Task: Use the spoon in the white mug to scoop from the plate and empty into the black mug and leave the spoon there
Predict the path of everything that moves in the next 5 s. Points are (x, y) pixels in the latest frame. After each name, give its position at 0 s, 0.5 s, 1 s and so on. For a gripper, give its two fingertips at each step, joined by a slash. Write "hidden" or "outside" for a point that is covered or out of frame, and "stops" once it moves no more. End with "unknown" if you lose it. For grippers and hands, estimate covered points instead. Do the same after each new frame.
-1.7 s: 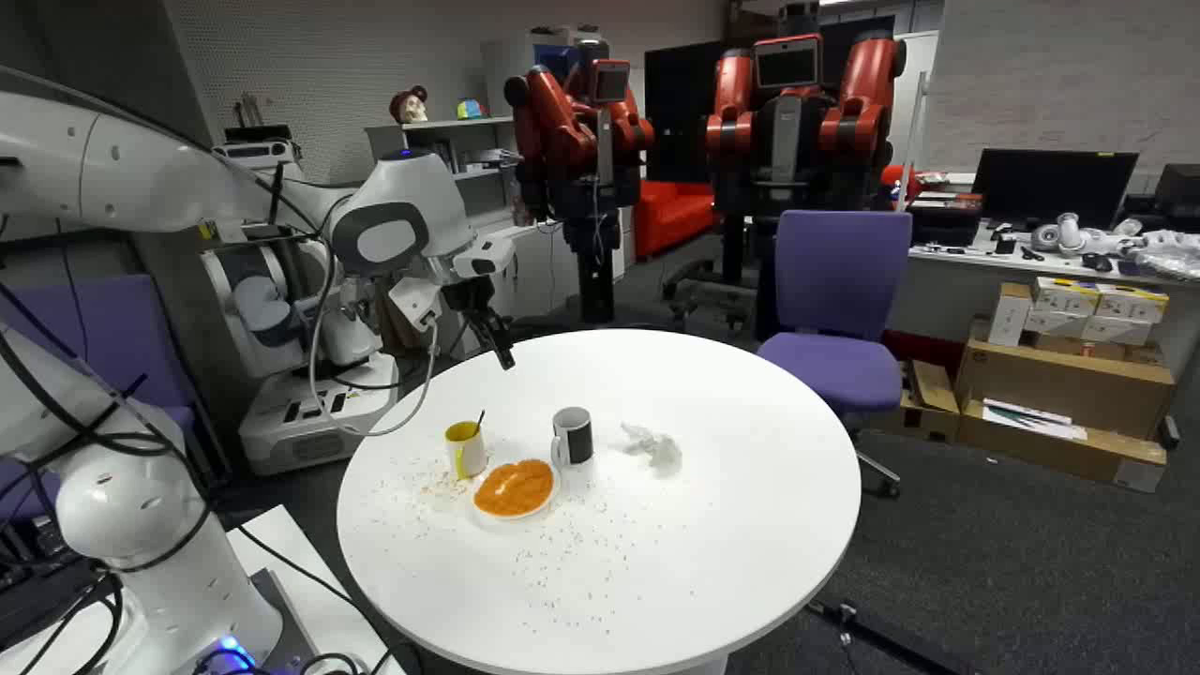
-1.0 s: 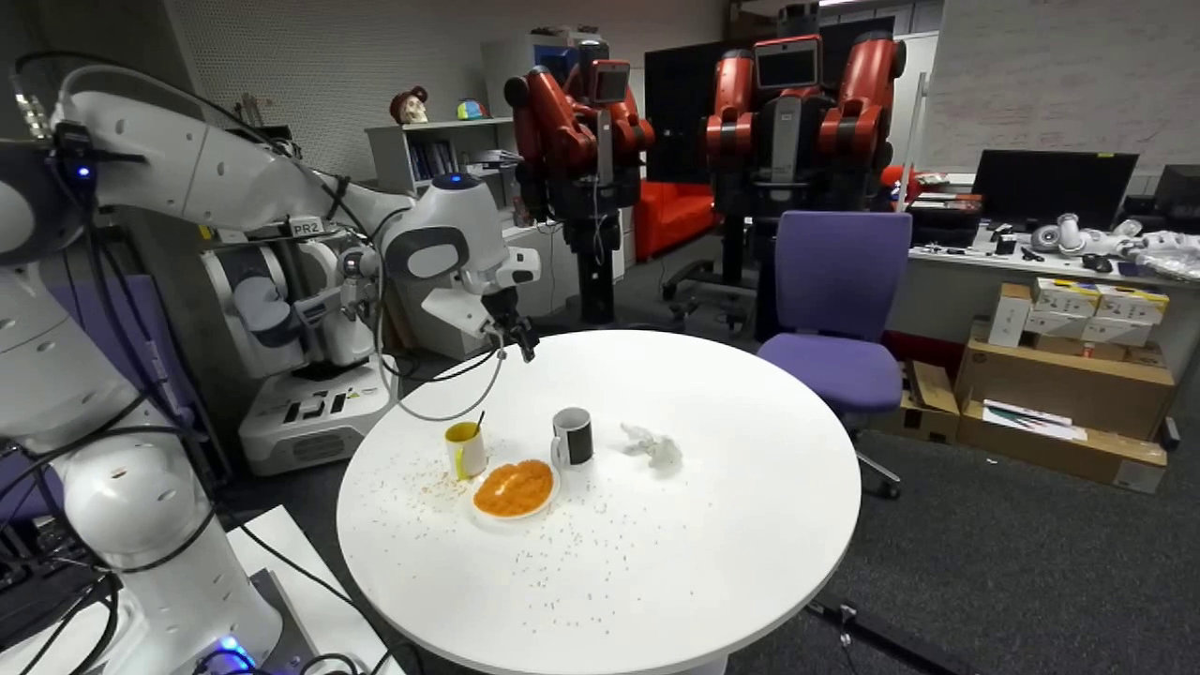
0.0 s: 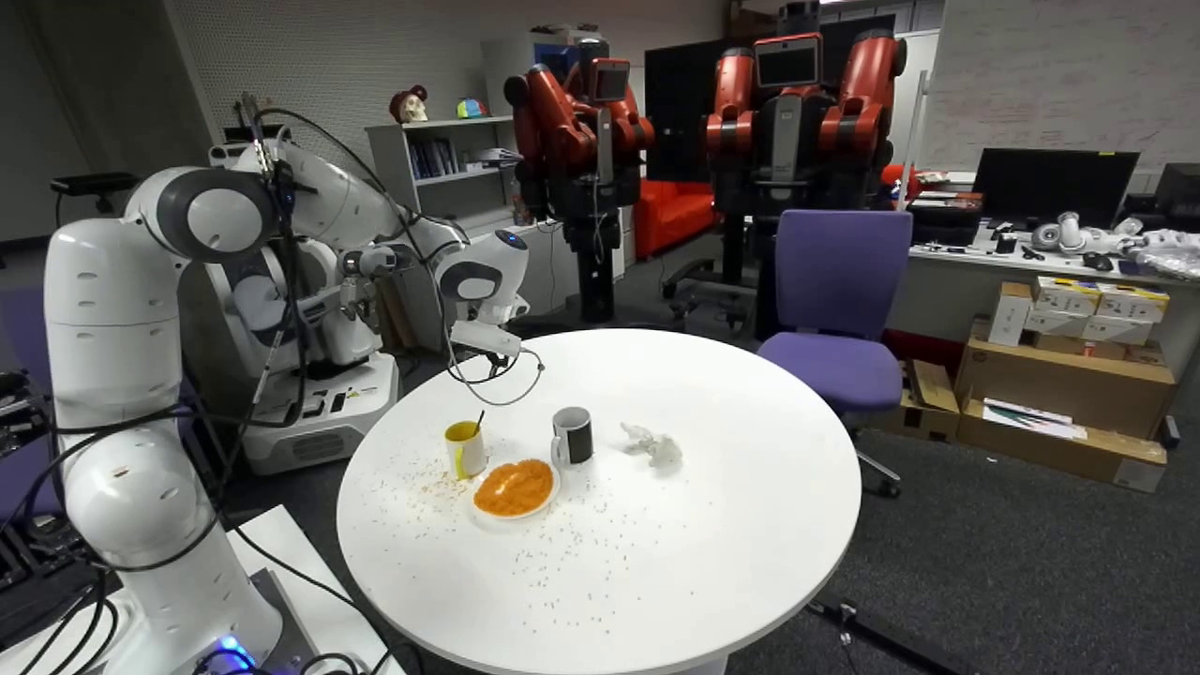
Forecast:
gripper: (490, 378)/(453, 369) (482, 390)/(445, 381) (499, 394)/(462, 388) (492, 404)/(455, 398) (494, 418)/(458, 416) (502, 418)/(466, 418) (491, 422)/(474, 423) (499, 416)/(475, 417) (491, 420)/(472, 421) stops

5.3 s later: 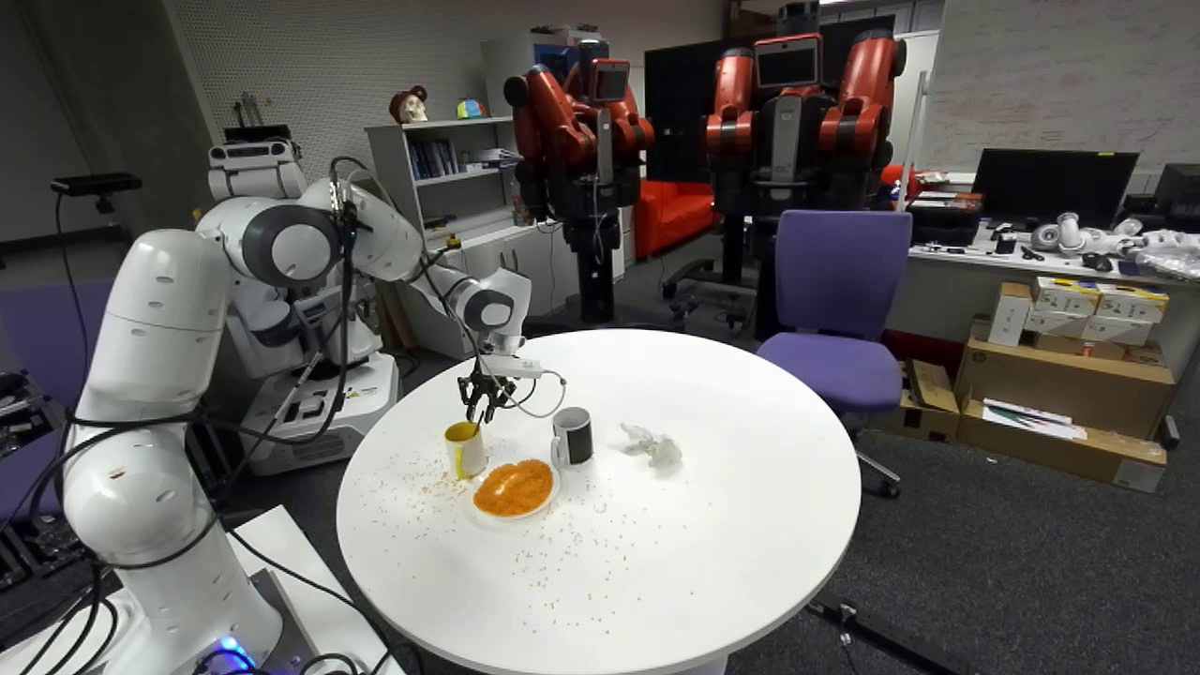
metal spoon: (474, 433) (474, 433) (474, 433) (472, 432) (472, 412) (476, 390) (499, 394) (495, 434) (485, 458) (502, 468) (533, 481)
gripper: (487, 422)/(471, 422) (488, 422)/(470, 422) (480, 423)/(474, 423) (478, 420)/(477, 420) (477, 395)/(476, 395) (478, 369)/(477, 369) (498, 371)/(497, 371) (497, 415)/(496, 415) (480, 435)/(479, 435) (498, 445)/(497, 445) (531, 462)/(530, 461)

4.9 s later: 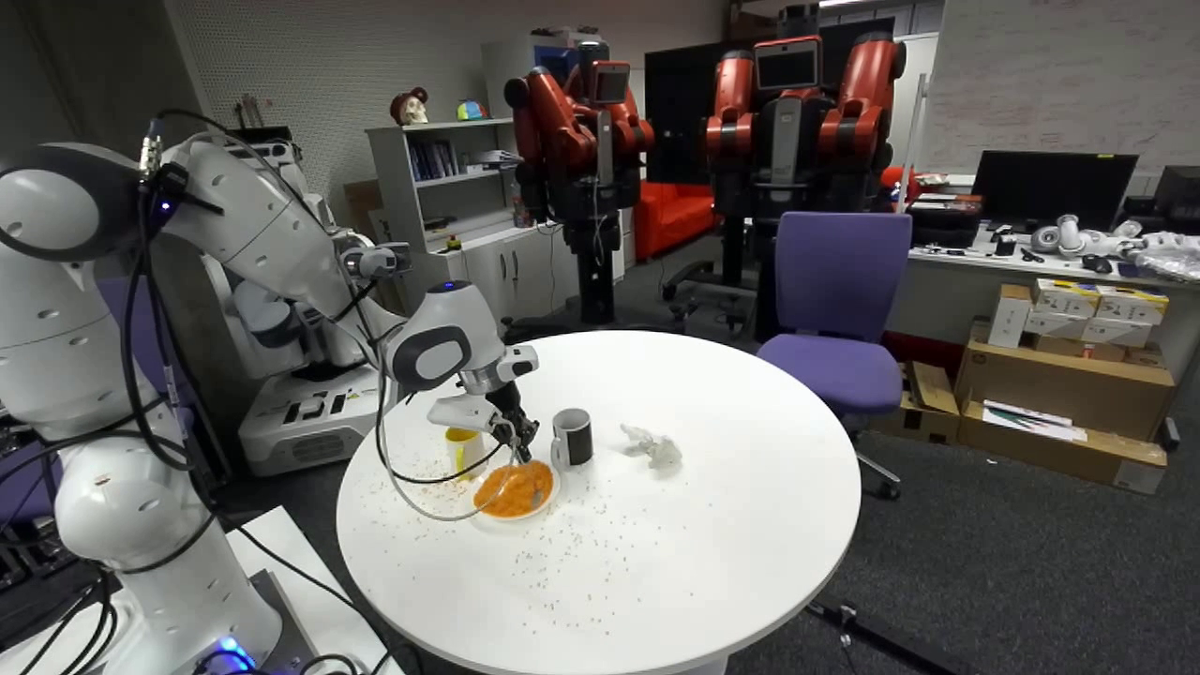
metal spoon: (531, 480) (550, 483) (553, 469) (538, 465) (536, 472) (533, 480) (534, 484) (532, 488) (525, 489) hidden hidden
gripper: (527, 460)/(526, 460) (544, 465)/(544, 465) (548, 451)/(547, 451) (538, 446)/(537, 446) (535, 451)/(534, 451) (534, 462)/(533, 462) (538, 465)/(537, 465) (533, 468)/(532, 468) (525, 477)/(524, 477) (524, 489)/(524, 488) (521, 491)/(521, 490)

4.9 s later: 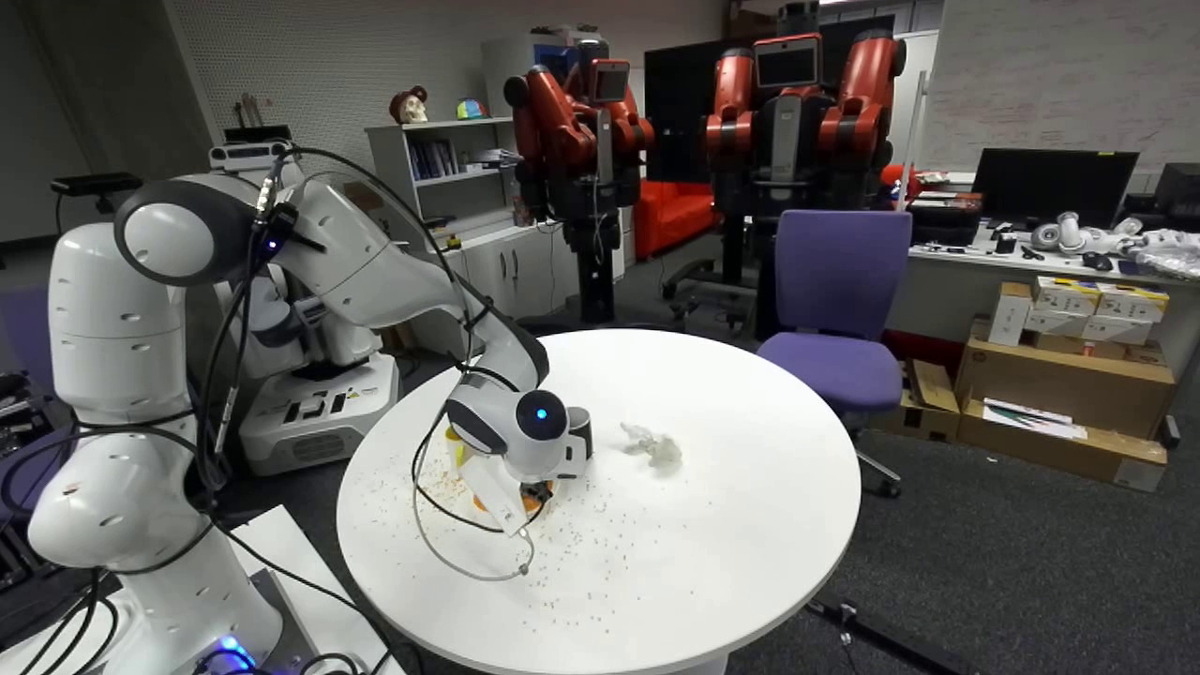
gripper: (522, 490)/(521, 489) (516, 499)/(515, 498) (513, 503)/(512, 503) (511, 502)/(510, 501) (512, 502)/(511, 501) (516, 499)/(515, 498) (521, 496)/(521, 495) (523, 490)/(522, 489) (526, 480)/(526, 479) (543, 470)/(542, 469) (562, 449)/(561, 448)

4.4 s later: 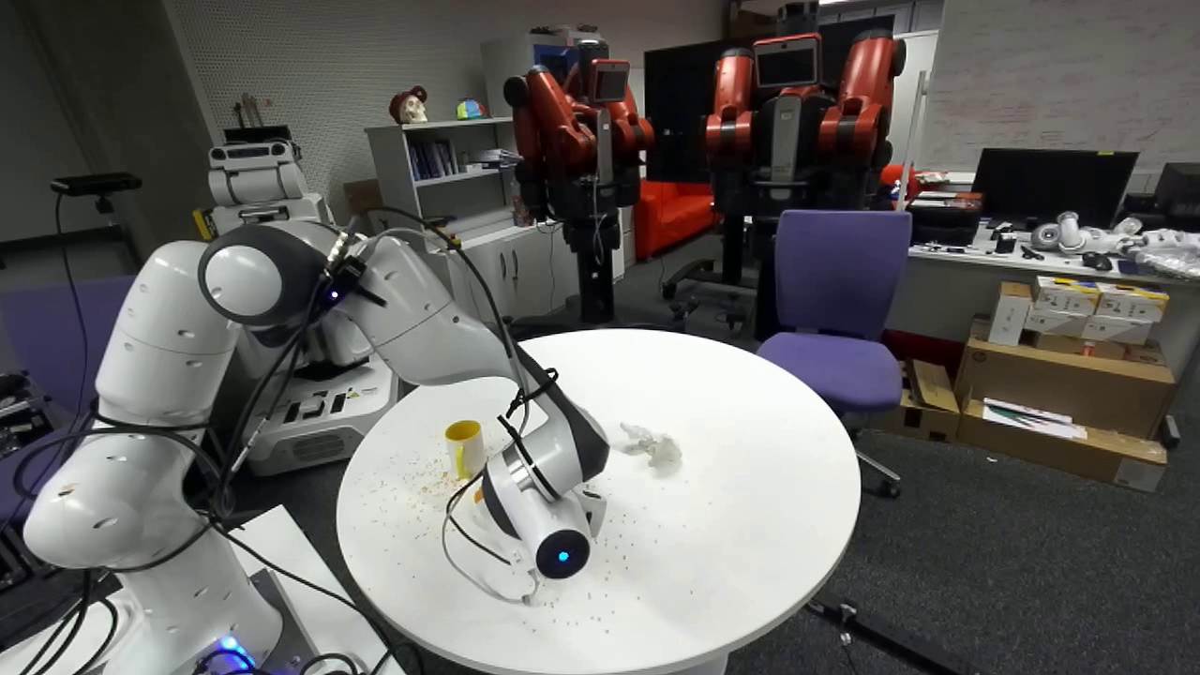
gripper: (539, 473)/(538, 472) (559, 453)/(558, 452) (574, 433)/(573, 432) (579, 413)/(578, 412) (580, 409)/(579, 408) (584, 411)/(584, 410) (589, 415)/(588, 415) (588, 423)/(587, 422) (587, 413)/(586, 412) (585, 404)/(584, 404) (584, 391)/(571, 389)

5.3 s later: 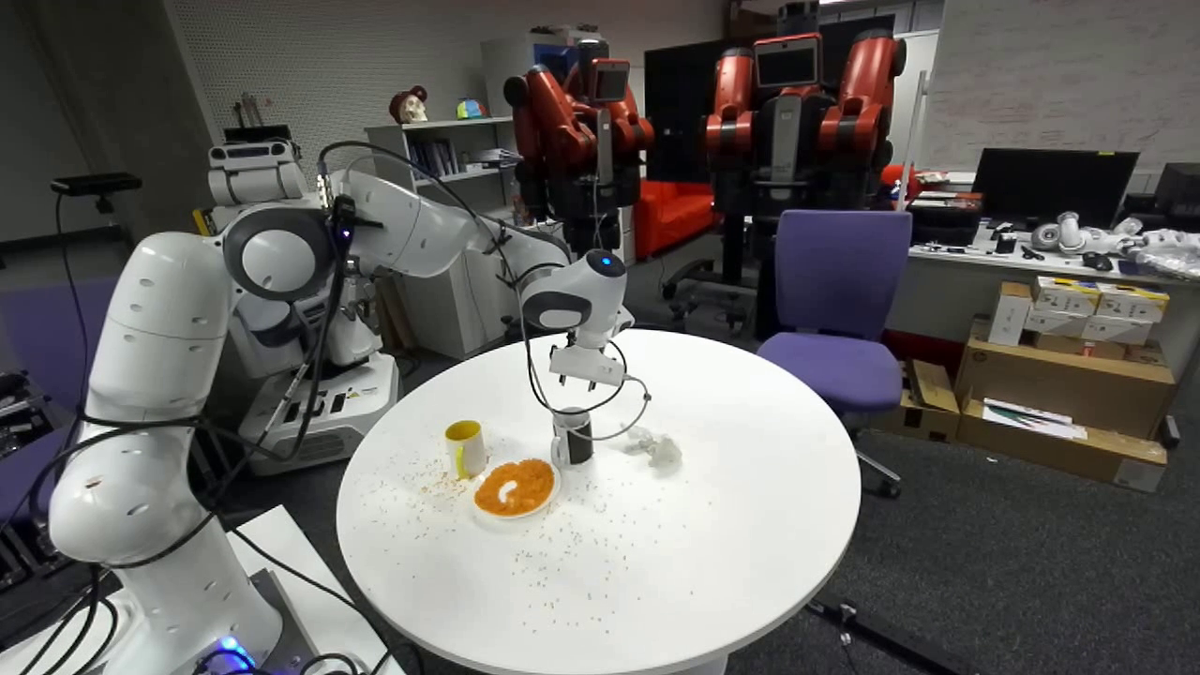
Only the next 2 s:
gripper: (589, 390)/(565, 385) (576, 379)/(536, 367) (541, 350)/(498, 340) (506, 303)/(469, 304) (491, 273)/(463, 280)

